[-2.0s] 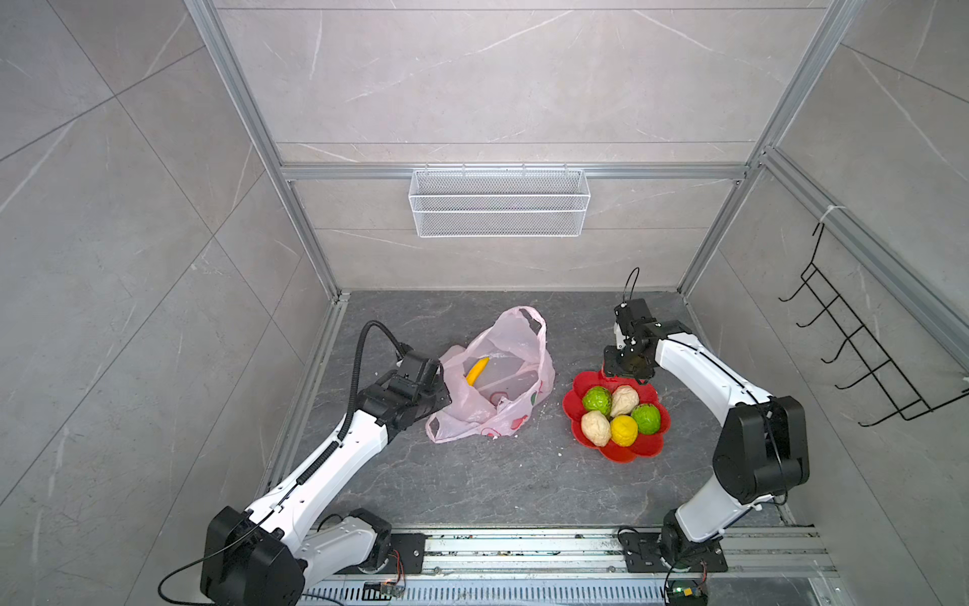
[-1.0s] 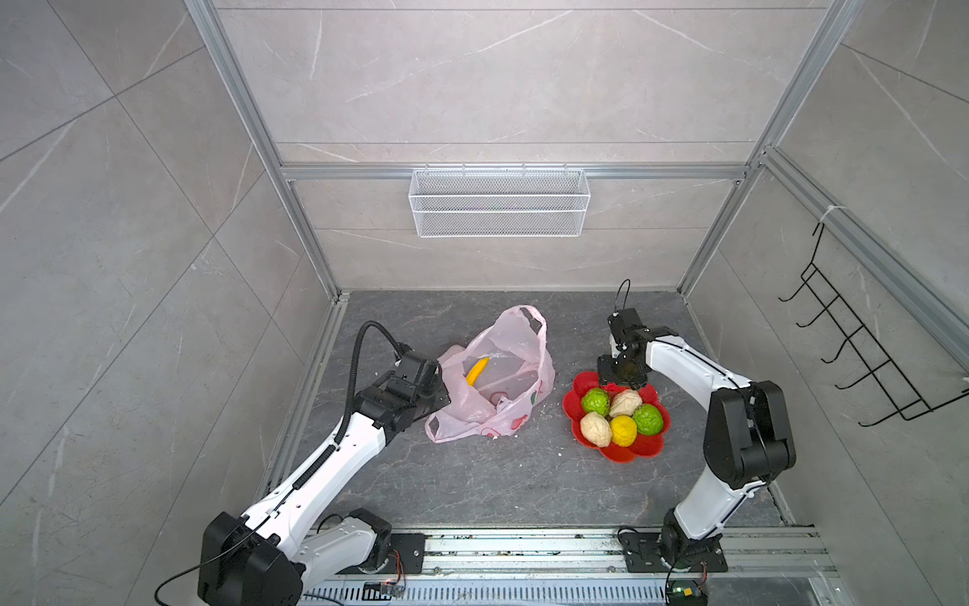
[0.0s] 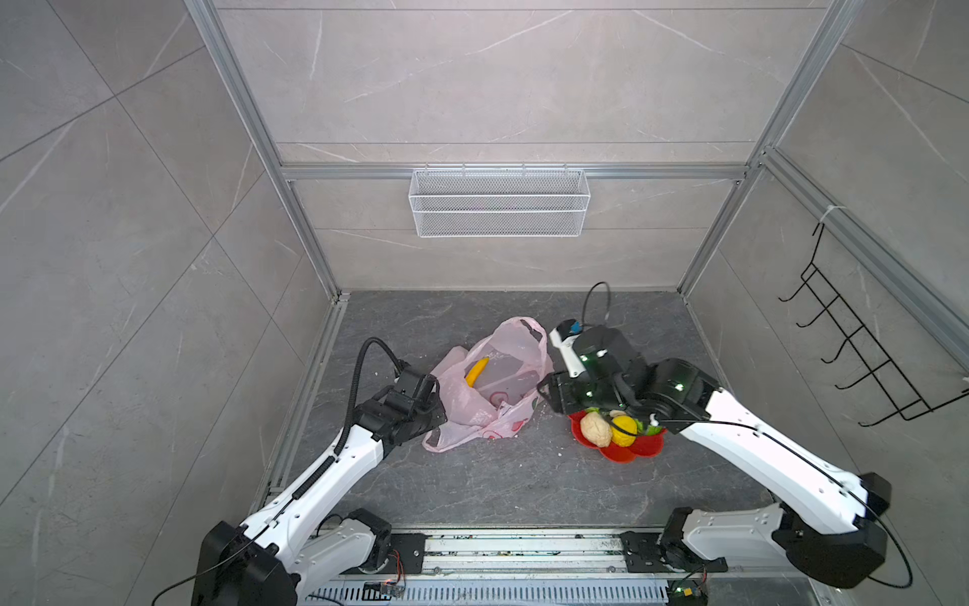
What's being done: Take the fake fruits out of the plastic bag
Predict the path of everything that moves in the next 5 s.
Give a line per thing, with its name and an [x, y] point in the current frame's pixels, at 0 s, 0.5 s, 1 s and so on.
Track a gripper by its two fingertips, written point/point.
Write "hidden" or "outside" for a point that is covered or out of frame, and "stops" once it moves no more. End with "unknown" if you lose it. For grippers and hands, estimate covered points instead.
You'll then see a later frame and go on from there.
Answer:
pink plastic bag: [489, 386] [484, 385] [480, 386] [477, 389] [478, 387] [476, 388] [473, 386] [468, 384] [462, 382] stops
yellow banana: [475, 374] hidden hidden hidden [469, 379] [469, 379] hidden hidden [447, 373] stops
robot's left gripper: [433, 414]/[434, 413] [431, 417]/[432, 417] [425, 423]/[426, 423] [422, 425]/[423, 425] [423, 425]/[424, 425] [419, 426]/[420, 425] [418, 425]/[419, 425] [418, 428]/[419, 427] [420, 429]/[421, 428] [398, 414]/[424, 400] [420, 396]/[424, 395]
robot's right gripper: [537, 389]/[557, 383] [464, 394]/[477, 392] [471, 376]/[481, 376] [472, 384]/[482, 383] [477, 385]/[488, 384] [481, 387]/[490, 386] [466, 385]/[477, 385] [454, 386]/[472, 386] [442, 388]/[461, 388] stops

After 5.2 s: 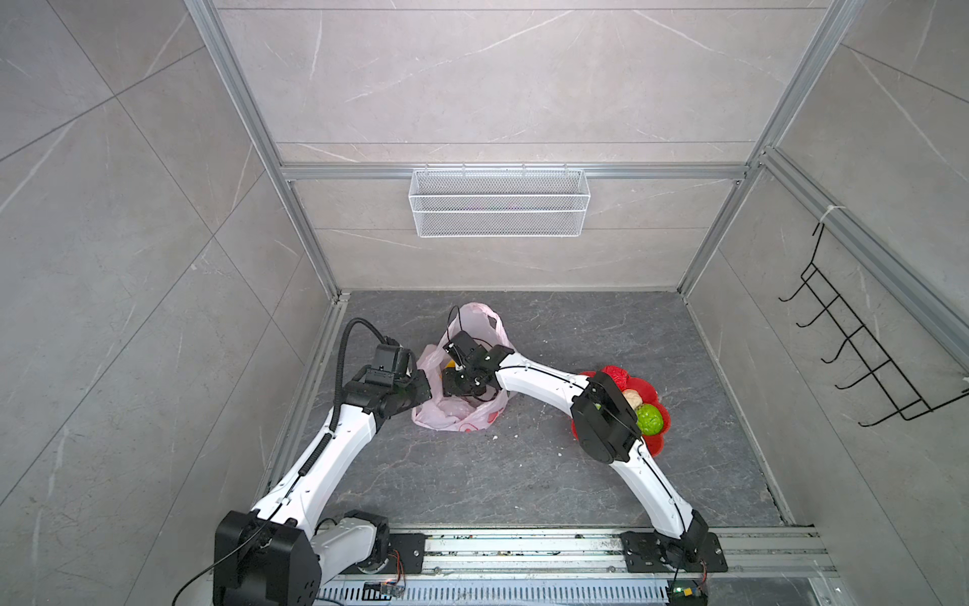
pink plastic bag: [462, 374] [465, 360] [461, 364] [456, 369] [455, 374] [456, 376] [455, 378] [453, 379] [453, 377] [453, 370] [450, 351]
yellow banana: [450, 371] [445, 375] hidden hidden hidden hidden [445, 397] [447, 392] [446, 379] [445, 372] [459, 382]
robot's left gripper: [421, 389]/[422, 389] [414, 349]/[415, 349] [424, 383]/[425, 383] [427, 387]/[428, 387] [429, 393]/[430, 393] [430, 395]/[430, 395] [430, 396]/[430, 396] [426, 402]/[427, 402] [421, 402]/[422, 402] [414, 391]/[414, 391] [410, 361]/[411, 361]
robot's right gripper: [441, 389]/[460, 389] [439, 388]/[458, 389] [430, 377]/[450, 379] [423, 389]/[444, 389] [421, 392]/[442, 392] [426, 399]/[444, 398] [435, 399]/[444, 399] [434, 379]/[443, 379] [434, 367]/[443, 366] [433, 367]/[441, 366] [446, 385]/[454, 383]

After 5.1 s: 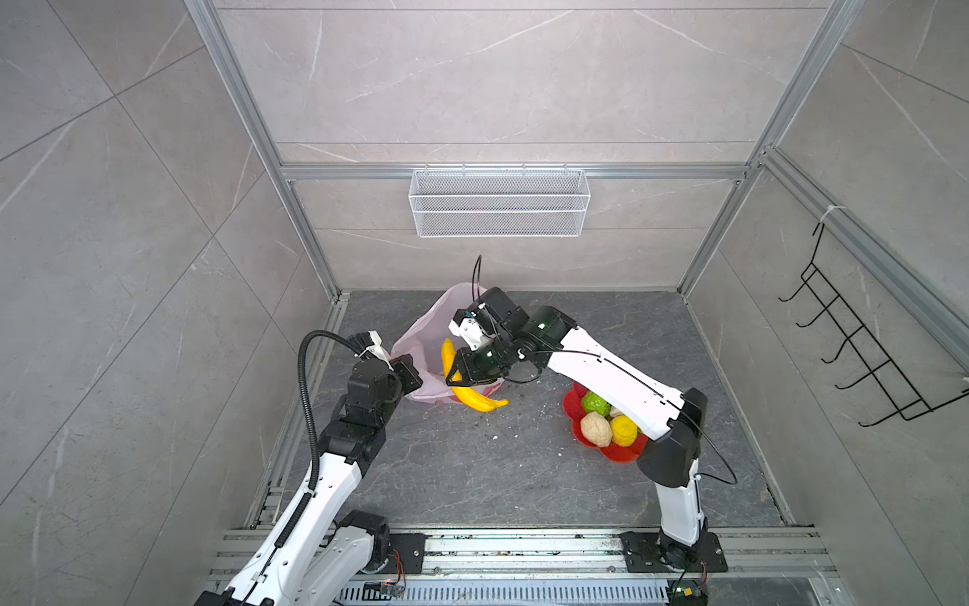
pink plastic bag: [450, 347] [457, 336] [455, 330] [456, 331] [457, 332] [465, 321] [476, 317] stops
yellow banana: [462, 385] [539, 371] [587, 384] [601, 394] [605, 402] [606, 403] [605, 402] [604, 401] [604, 401] [604, 401] [593, 406]
robot's left gripper: [409, 357]/[410, 357] [405, 339]/[406, 339] [405, 337]/[406, 337] [408, 340]/[409, 339] [415, 343]/[416, 342] [434, 332]/[435, 331] [439, 327]/[465, 316] [417, 339]/[453, 326] [407, 379]/[442, 366] [384, 392]/[421, 378] [384, 396]/[421, 381]
robot's right gripper: [449, 383]/[458, 382] [525, 367]/[534, 367] [582, 374]/[591, 376] [585, 382]/[594, 383] [589, 393]/[601, 395] [586, 392]/[606, 395] [598, 369]/[622, 374] [610, 365]/[635, 372] [651, 371]/[666, 380] [661, 390]/[672, 397] [664, 398]/[672, 403]

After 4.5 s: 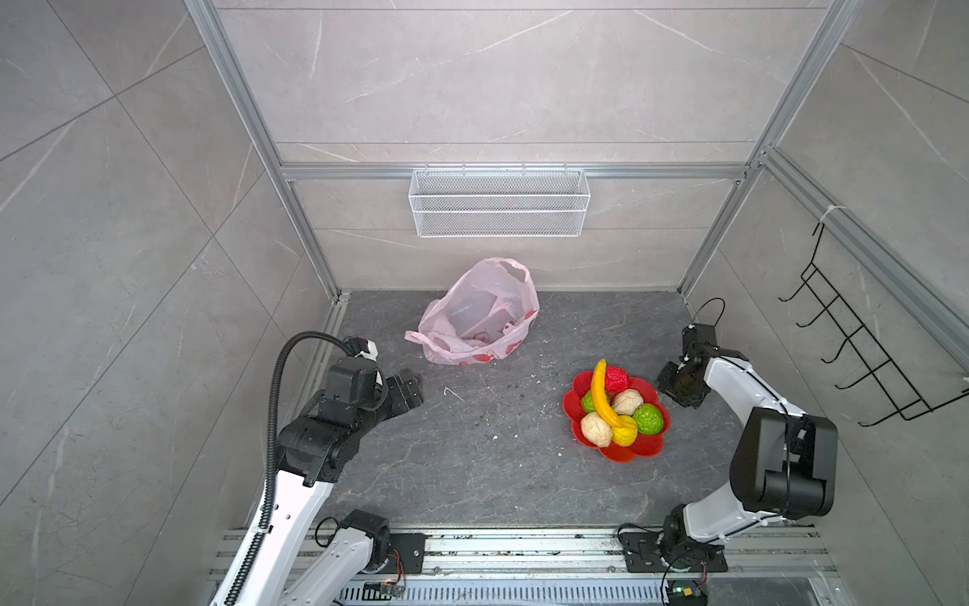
yellow banana: [604, 401] [592, 406] [581, 411] [569, 415] [535, 435] stops
red flower-shaped bowl: [616, 415] [606, 420] [595, 424] [584, 429] [553, 445] stops
red fruit: [613, 380] [601, 384] [589, 388] [577, 392] [541, 409] stops
bumpy green fruit: [597, 401] [585, 407] [573, 413] [562, 418] [530, 439] stops
bumpy green fruit: [647, 418] [636, 421] [626, 423] [616, 426] [584, 436] stops
cream fruit: [625, 403] [614, 406] [603, 409] [592, 412] [559, 427] stops
cream fruit: [595, 429] [586, 434] [577, 440] [568, 445] [542, 470] stops
yellow lemon: [624, 430] [614, 434] [605, 438] [595, 442] [568, 459] stops
robot's left gripper: [384, 393]/[421, 378] [384, 396]/[421, 381] [383, 399]/[420, 384] [383, 402]/[420, 387] [388, 401]/[424, 387] [376, 396]/[415, 376] [338, 394]/[376, 377] [338, 397]/[376, 382] [349, 389]/[386, 377] stops
robot's right gripper: [662, 391]/[673, 398] [664, 398]/[672, 403] [653, 400]/[661, 405] [624, 405]/[631, 409] [589, 411]/[596, 415] [613, 376]/[647, 395] [632, 373]/[668, 387] [634, 368]/[671, 377] [619, 371]/[655, 376] stops

